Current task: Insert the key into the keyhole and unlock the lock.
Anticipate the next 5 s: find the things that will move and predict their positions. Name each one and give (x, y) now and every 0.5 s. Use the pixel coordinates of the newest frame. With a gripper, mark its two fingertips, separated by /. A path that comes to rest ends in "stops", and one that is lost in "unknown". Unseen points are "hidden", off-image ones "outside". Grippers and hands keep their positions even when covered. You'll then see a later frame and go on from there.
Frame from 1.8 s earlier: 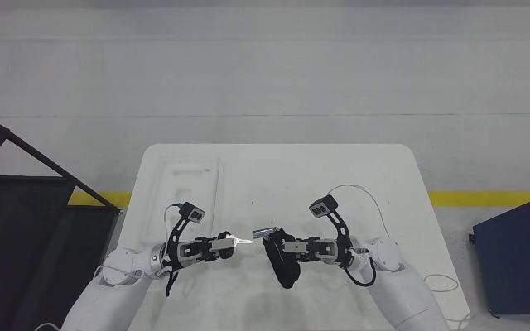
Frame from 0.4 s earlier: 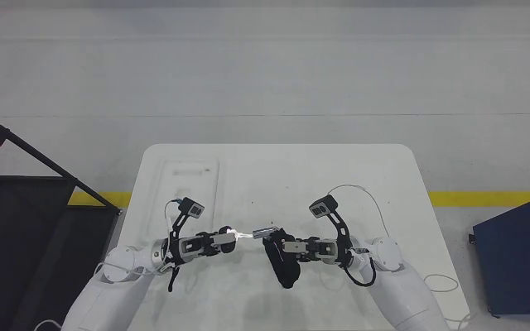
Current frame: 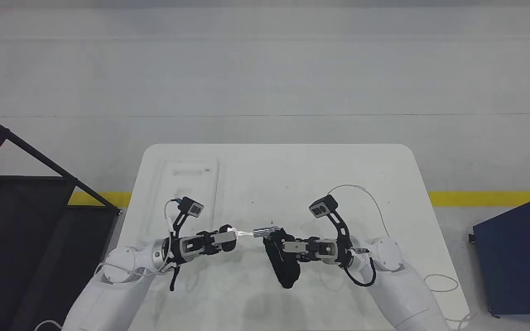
silver key with black head: (235, 236) (238, 235) (245, 237) (251, 239) (256, 245) (261, 254) (262, 256) (264, 258) (253, 260) (223, 263) (220, 236)
black chain lock with silver cylinder: (280, 255) (281, 254) (284, 254) (287, 254) (287, 254) (287, 254) (287, 254) (287, 254) (287, 254) (287, 254) (285, 266)
robot's left gripper: (238, 236)/(237, 236) (240, 234)/(240, 234) (249, 238)/(248, 238) (254, 241)/(254, 241) (255, 240)/(255, 240) (264, 257)/(264, 257) (269, 262)/(269, 262) (269, 262)/(269, 262) (269, 261)/(269, 261) (226, 267)/(226, 267) (223, 239)/(223, 239)
robot's right gripper: (281, 249)/(279, 249) (281, 249)/(279, 249) (281, 249)/(279, 249) (281, 249)/(279, 249) (281, 249)/(279, 249) (281, 249)/(279, 249) (281, 249)/(279, 249) (281, 249)/(279, 249) (281, 249)/(279, 249) (281, 249)/(279, 249) (279, 267)/(277, 267)

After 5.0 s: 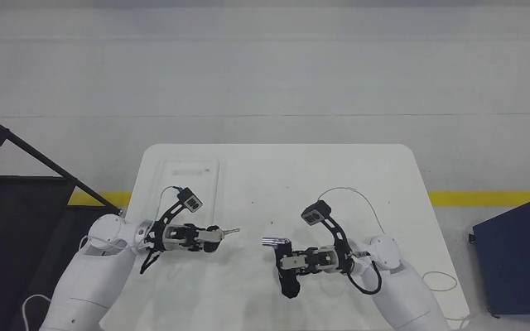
silver key with black head: (220, 236) (234, 240) (226, 241) (224, 243) (228, 250) (230, 250) (231, 249) (231, 246) (234, 244) (236, 241) (229, 240)
black chain lock with silver cylinder: (285, 266) (272, 277) (274, 269) (276, 272) stops
robot's left gripper: (223, 239)/(223, 239) (237, 243)/(237, 243) (225, 240)/(225, 240) (231, 253)/(231, 252) (232, 255)/(231, 255) (234, 256)/(234, 256) (234, 254)/(234, 254) (235, 250)/(234, 250) (236, 250)/(236, 250) (239, 247)/(238, 247) (230, 241)/(230, 240)
robot's right gripper: (279, 267)/(277, 267) (267, 273)/(266, 273) (268, 266)/(266, 267) stops

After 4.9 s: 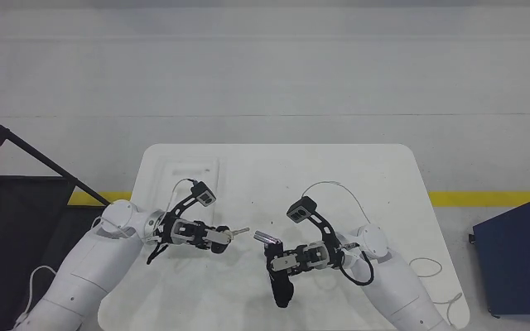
silver key with black head: (229, 237) (230, 254) (230, 264) stops
black chain lock with silver cylinder: (278, 269) (275, 283) (273, 290) (277, 289) (281, 297) (285, 299) (283, 306) (281, 309) (283, 295) (286, 285) (289, 285)
robot's left gripper: (231, 242)/(231, 242) (232, 268)/(232, 268) stops
robot's right gripper: (270, 269)/(268, 269) (268, 285)/(266, 287) (266, 289)/(265, 291) (266, 289)/(265, 291) (276, 302)/(274, 304) (278, 302)/(277, 304) outside (281, 327)/(279, 329) (276, 306)/(275, 308) (275, 303)/(276, 303) (288, 289)/(287, 290)

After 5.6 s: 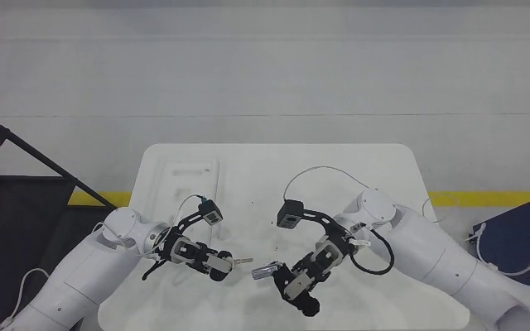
black chain lock with silver cylinder: (291, 287) (284, 290) (278, 292) (275, 293) (277, 290) (285, 281) (282, 285) (280, 289) (283, 285) stops
robot's right gripper: (286, 299)/(284, 300) (278, 290)/(277, 291) stops

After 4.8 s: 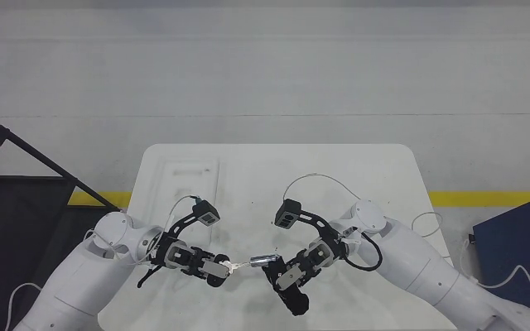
silver key with black head: (228, 268) (232, 265) (235, 261) (239, 258) (237, 263) (234, 272) (233, 276) (233, 276) (230, 273) (229, 274) (231, 286)
black chain lock with silver cylinder: (283, 284) (284, 284) (284, 284) (285, 284) (285, 283) (284, 283) (283, 284) (282, 294) (281, 303) (278, 305) (275, 300)
robot's left gripper: (230, 276)/(230, 276) (233, 272)/(232, 272) (240, 269)/(240, 269) (243, 267)/(243, 267) (240, 270)/(240, 270) (240, 289)/(240, 289) (235, 287)/(235, 287) (235, 287)/(235, 287) (231, 277)/(231, 277) (235, 284)/(234, 284) (233, 295)/(233, 295)
robot's right gripper: (277, 290)/(276, 291) (277, 290)/(276, 291) (277, 290)/(276, 291) (277, 290)/(276, 291) (277, 290)/(276, 291) (277, 290)/(276, 291) (273, 290)/(272, 291) (273, 290)/(272, 291) (273, 329)/(271, 329) (267, 327)/(265, 328) (265, 319)/(264, 320)

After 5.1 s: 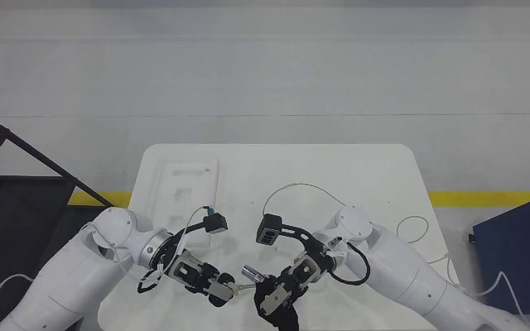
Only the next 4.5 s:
silver key with black head: (232, 289) (233, 291) (233, 292) (231, 289) (227, 285) (217, 274) (207, 263) (197, 262) (199, 266) (200, 267)
black chain lock with silver cylinder: (274, 300) (270, 298) (267, 296) (269, 296) (269, 297) (267, 306) (265, 315) (266, 299) (264, 304) (255, 297)
robot's left gripper: (234, 299)/(234, 299) (238, 305)/(238, 305) (235, 301)/(235, 301) (234, 298)/(234, 298) (230, 292)/(230, 292) (207, 274)/(207, 274) (212, 270)/(211, 270) (198, 267)/(197, 267) (201, 271)/(201, 271) (202, 273)/(202, 273)
robot's right gripper: (262, 315)/(261, 316) (253, 311)/(252, 312) (254, 311)/(254, 312) (252, 318)/(252, 319) (263, 311)/(262, 312) outside outside (254, 306)/(253, 308) (253, 321)/(255, 321) (235, 300)/(236, 298)

